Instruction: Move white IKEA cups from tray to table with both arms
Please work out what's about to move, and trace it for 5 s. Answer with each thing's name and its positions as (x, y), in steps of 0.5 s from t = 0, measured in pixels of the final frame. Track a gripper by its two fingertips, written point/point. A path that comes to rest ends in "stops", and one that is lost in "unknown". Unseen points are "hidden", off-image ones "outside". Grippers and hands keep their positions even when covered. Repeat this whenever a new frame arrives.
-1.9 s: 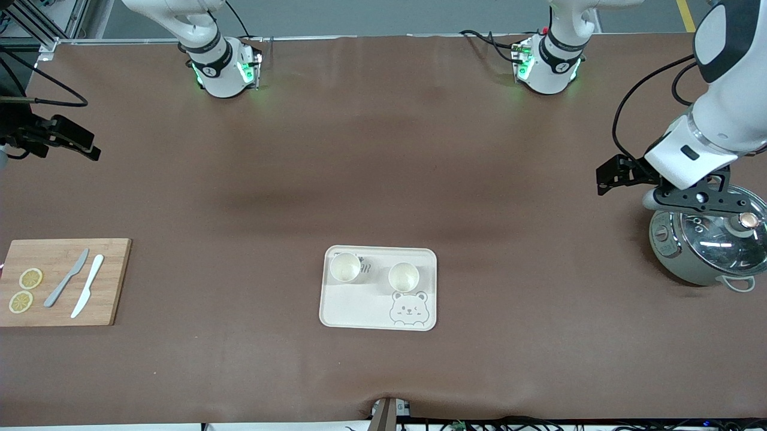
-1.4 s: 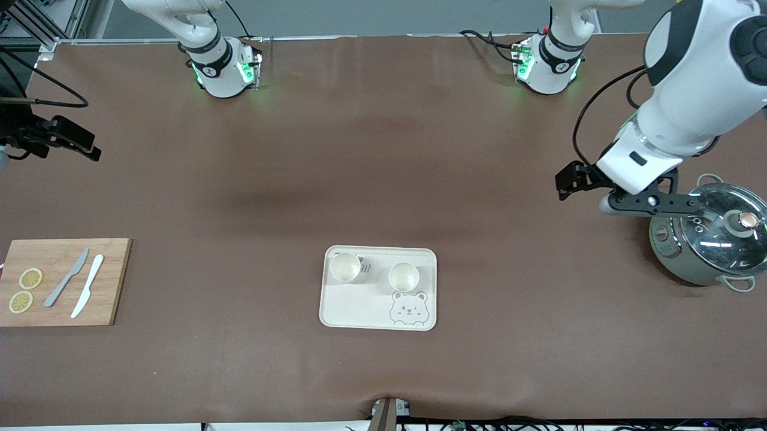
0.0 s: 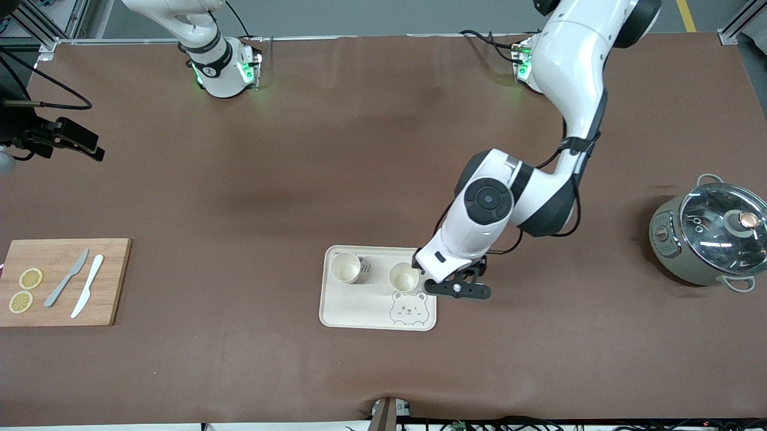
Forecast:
white cup: (404, 277) (404, 277) (404, 277) (404, 277) (404, 277) (404, 277) (405, 278) (420, 280) (466, 268) (502, 239) (517, 213)
robot's left gripper: (424, 270)/(462, 274) (407, 278)/(443, 283) (405, 284)/(438, 288) (400, 282)/(433, 287) (400, 281)/(433, 285) (405, 282)/(419, 283) (412, 283)/(414, 283) (428, 288)/(429, 288) (478, 272)/(479, 272) (515, 244)/(517, 245) (527, 219)/(528, 219)
robot's right gripper: (54, 154)/(102, 157) (54, 154)/(102, 157) (59, 158)/(105, 161) (73, 173)/(117, 176) (73, 186)/(115, 191) (84, 201)/(124, 206) (111, 207)/(147, 214) (143, 214)/(175, 226) (178, 222)/(209, 237) (213, 225)/(243, 243) (237, 230)/(265, 250)

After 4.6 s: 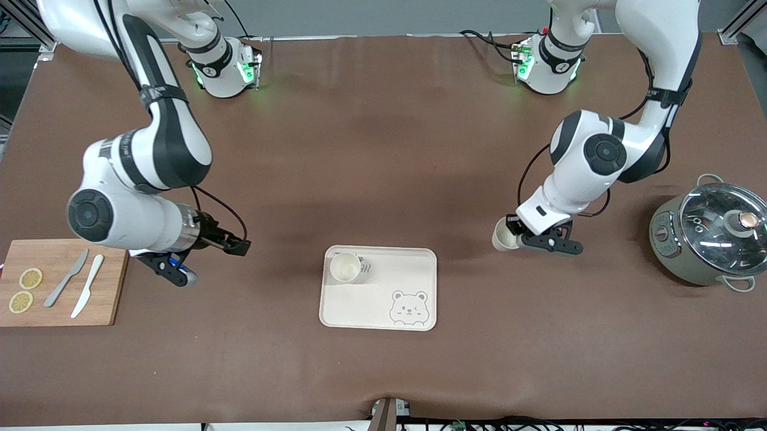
white cup: (507, 235) (519, 209) (527, 203) stops
white cup: (346, 267) (346, 267) (346, 267) (346, 267) (346, 267) (346, 267) (346, 267) (346, 267) (346, 267) (344, 271) (310, 266)
robot's left gripper: (518, 240)/(519, 241) (529, 216)/(530, 216) (539, 210)/(540, 210) (536, 209)/(537, 209) (536, 208)/(537, 209) (537, 208)/(538, 208) (532, 207)/(536, 208) (525, 205)/(544, 210) (520, 204)/(551, 211) (526, 201)/(558, 209) (537, 202)/(571, 210)
robot's right gripper: (218, 226)/(247, 244) (240, 232)/(268, 253) (273, 240)/(296, 264) (303, 237)/(323, 263) (320, 236)/(338, 262) (325, 238)/(343, 263) (333, 246)/(343, 259) (337, 252)/(344, 262) (341, 258)/(341, 259) (339, 263)/(340, 264) (305, 257)/(306, 257)

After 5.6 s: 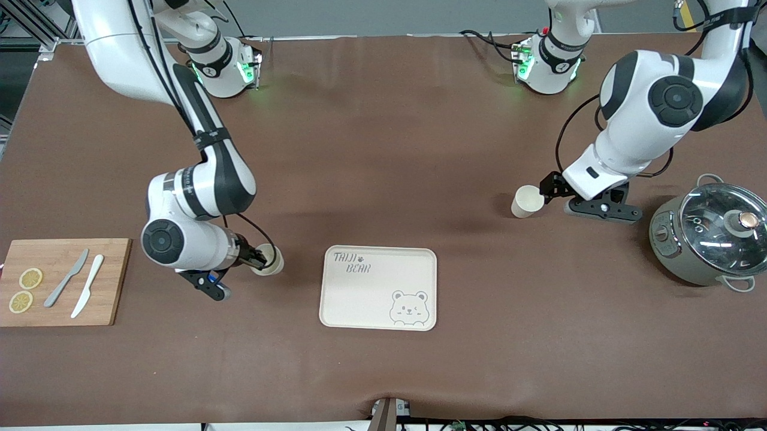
white cup: (267, 260) (238, 256) (197, 249) (186, 248) (175, 247) (166, 247) stops
robot's left gripper: (547, 201)/(586, 207) (563, 198)/(607, 204) (580, 197)/(627, 203) (590, 199)/(638, 204) (586, 189)/(633, 195) (584, 189)/(632, 196) (589, 191)/(636, 196) stops
robot's right gripper: (258, 253)/(258, 253) (227, 252)/(228, 252) (184, 246)/(185, 246) (161, 246)/(161, 246) (158, 245)/(159, 245) (152, 245)/(153, 246) (150, 244)/(157, 245) (134, 239)/(163, 242) (108, 249)/(141, 253) (82, 252)/(119, 255) (62, 254)/(105, 255)

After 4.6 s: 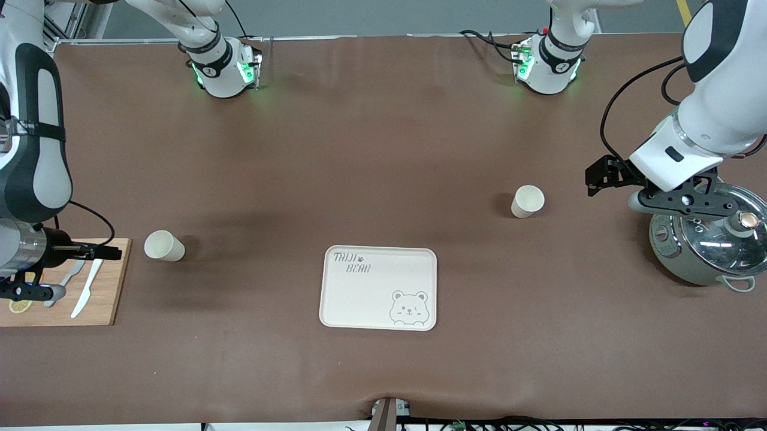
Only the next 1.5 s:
robot's right gripper: (81, 253)/(119, 255) (59, 253)/(102, 253) (49, 229)/(96, 227) (38, 206)/(88, 205)

